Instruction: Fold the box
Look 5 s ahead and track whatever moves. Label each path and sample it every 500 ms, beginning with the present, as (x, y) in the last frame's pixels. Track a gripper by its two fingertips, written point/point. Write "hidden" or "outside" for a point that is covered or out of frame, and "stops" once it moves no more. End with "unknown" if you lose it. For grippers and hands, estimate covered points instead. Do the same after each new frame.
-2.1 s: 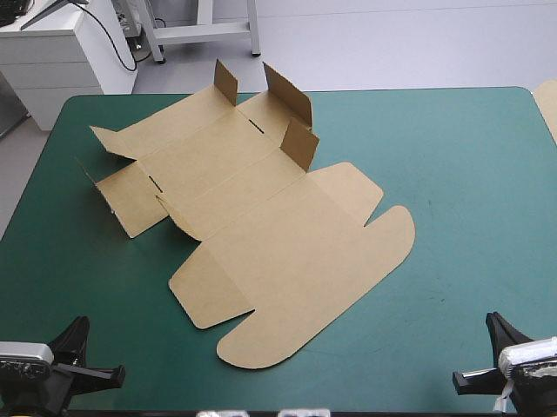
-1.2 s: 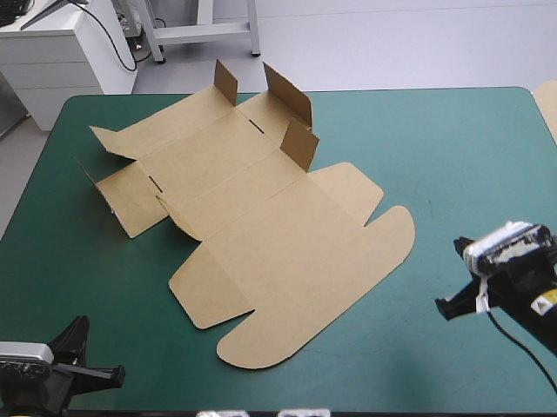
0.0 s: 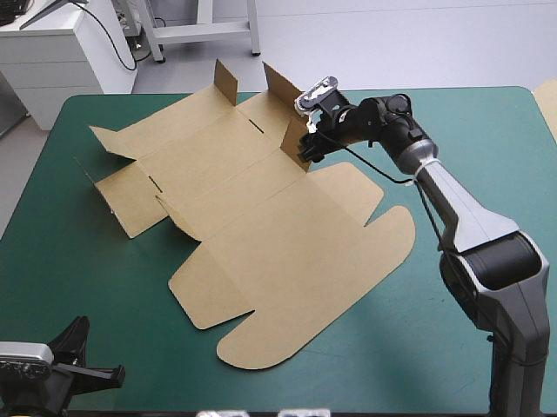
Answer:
brown cardboard box: (258, 215) (258, 215) (258, 215) (261, 215) (261, 225) (259, 240) (255, 242) (250, 241) stops
left gripper: (80, 317)/(86, 318) (80, 317)/(86, 318) (80, 317)/(86, 318) (80, 317)/(86, 318) (80, 317)/(86, 318) (80, 317)/(86, 318) (80, 317)/(86, 318) (80, 317)/(86, 318) (72, 312)/(78, 313) (47, 297)/(53, 297) (24, 281)/(31, 281)
right gripper: (302, 145)/(314, 128) (298, 148)/(310, 131) (300, 149)/(311, 133) (301, 147)/(306, 141) (295, 156)/(298, 153) (287, 169)/(290, 165) (279, 175)/(281, 171) (270, 178)/(271, 174) (266, 179)/(268, 173) (273, 174)/(278, 164) (286, 172)/(294, 159)

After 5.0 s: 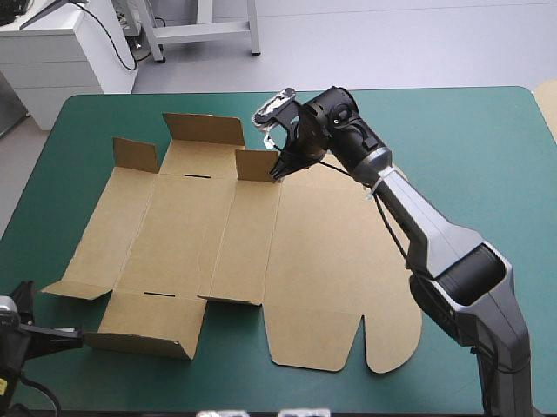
brown cardboard box: (246, 242) (246, 242) (246, 242) (246, 242) (246, 242) (260, 240) (278, 236) (295, 232) (312, 229) (310, 227) (307, 226)
left gripper: (24, 282)/(30, 282) (27, 265)/(41, 265) (31, 247)/(51, 247) (41, 246)/(62, 246) (52, 249)/(74, 249) (75, 252)/(104, 244) (101, 253)/(138, 236) (121, 250)/(150, 238) (141, 246)/(156, 241) (126, 240)/(145, 236) (109, 234)/(132, 230)
right gripper: (279, 169)/(287, 155) (354, 202)/(362, 189) (428, 236)/(436, 223) (454, 269)/(473, 259) (467, 303)/(499, 296) (470, 310)/(505, 304) stops

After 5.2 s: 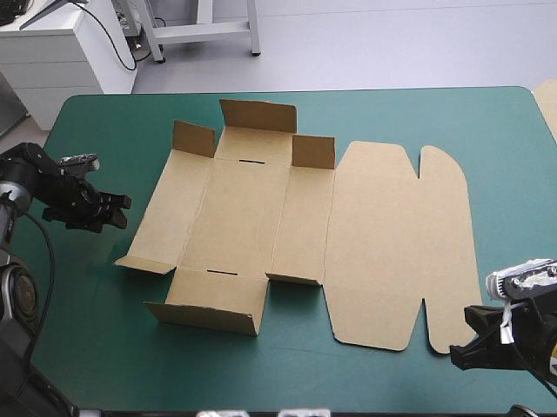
brown cardboard box: (305, 226) (305, 226) (305, 226) (311, 225) (323, 224) (325, 224) (315, 225) (305, 237) (291, 256) (300, 269) (312, 275)
left gripper: (100, 231)/(125, 227) (109, 232)/(137, 224) (129, 235)/(160, 222) (153, 235)/(187, 221) (172, 227)/(202, 210) (183, 229)/(210, 216) (179, 227)/(190, 222) (171, 205)/(175, 206) (210, 159)/(213, 163) (245, 153)/(246, 158) (271, 160)/(271, 165)
right gripper: (466, 312)/(503, 305) (466, 312)/(503, 305) (466, 312)/(503, 305) (466, 312)/(503, 305) (466, 312)/(503, 305) (466, 312)/(503, 305) (466, 312)/(503, 305) (466, 312)/(503, 305) (466, 312)/(503, 305) (466, 312)/(503, 305) (495, 288)/(530, 283)

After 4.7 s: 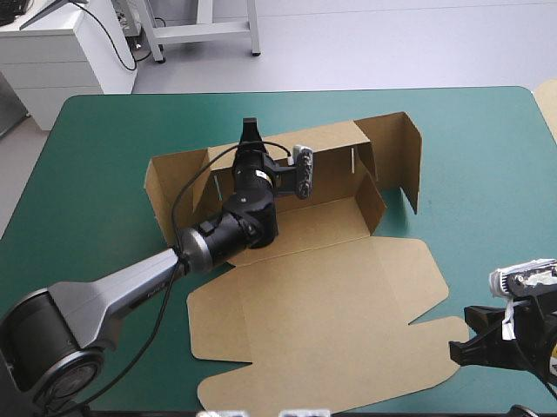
left gripper: (252, 156)/(253, 162) (270, 160)/(270, 165) (270, 160)/(270, 165) (270, 160)/(270, 165) (272, 160)/(272, 165) (275, 159)/(275, 165) stops
right gripper: (466, 312)/(503, 305) (486, 258)/(522, 253) (462, 177)/(495, 171) (448, 139)/(475, 135) (436, 143)/(456, 142) (416, 165)/(433, 167) (409, 191)/(425, 192) (400, 207)/(418, 205) (387, 211)/(408, 206) (378, 203)/(402, 195) (374, 193)/(401, 187)

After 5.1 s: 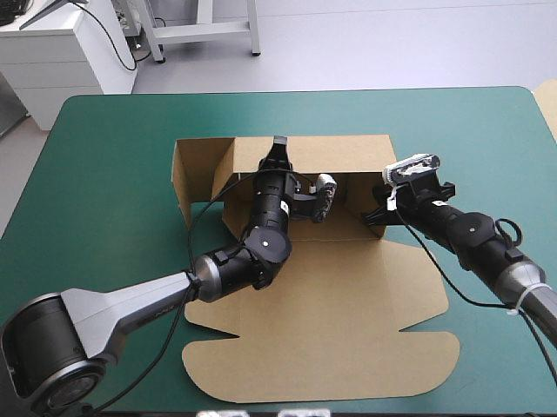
brown cardboard box: (311, 271) (317, 272) (317, 258) (315, 249) (312, 252) (311, 256) (309, 259) (314, 258) (334, 251) (327, 252) (324, 292)
left gripper: (278, 159)/(278, 164) (283, 156)/(281, 170) (296, 163)/(294, 183) (299, 196)/(297, 211) (267, 181)/(268, 189) (177, 145)/(181, 149) (55, 145)/(59, 148) (70, 188)/(74, 191) (80, 201)/(83, 204) (85, 199)/(88, 202) (88, 198)/(91, 201)
right gripper: (373, 191)/(401, 185) (383, 187)/(392, 184) (378, 171)/(383, 168) (370, 161)/(375, 158) (367, 161)/(372, 159) (365, 163)/(370, 160) (363, 164)/(368, 162) (367, 161)/(372, 158) (386, 147)/(392, 146) (403, 152)/(408, 152) (405, 203)/(411, 203)

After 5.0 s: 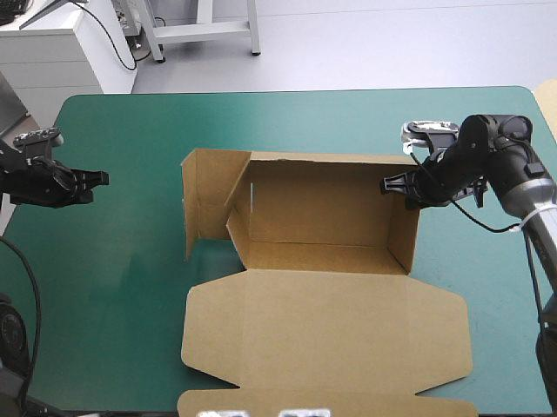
brown cardboard box: (324, 295) (330, 288) (331, 288) (331, 288) (331, 288) (332, 290) (336, 285) (334, 265) (316, 246) (289, 231) (326, 226)
left gripper: (88, 198)/(91, 201) (92, 195)/(94, 198) (95, 195)/(97, 198) (96, 195)/(100, 197) (98, 194)/(101, 197) (99, 194)/(102, 196) (99, 194)/(103, 196) (97, 190)/(99, 193) (114, 186)/(116, 189) (145, 183)/(145, 188) (214, 176)/(214, 180)
right gripper: (406, 206)/(411, 206) (396, 190)/(402, 190) (378, 180)/(409, 178) (387, 197)/(425, 197) (379, 212)/(414, 212) (386, 214)/(403, 214) (394, 207)/(400, 205) (405, 188)/(411, 187) (400, 172)/(406, 171) (382, 159)/(388, 158) (398, 152)/(404, 152)

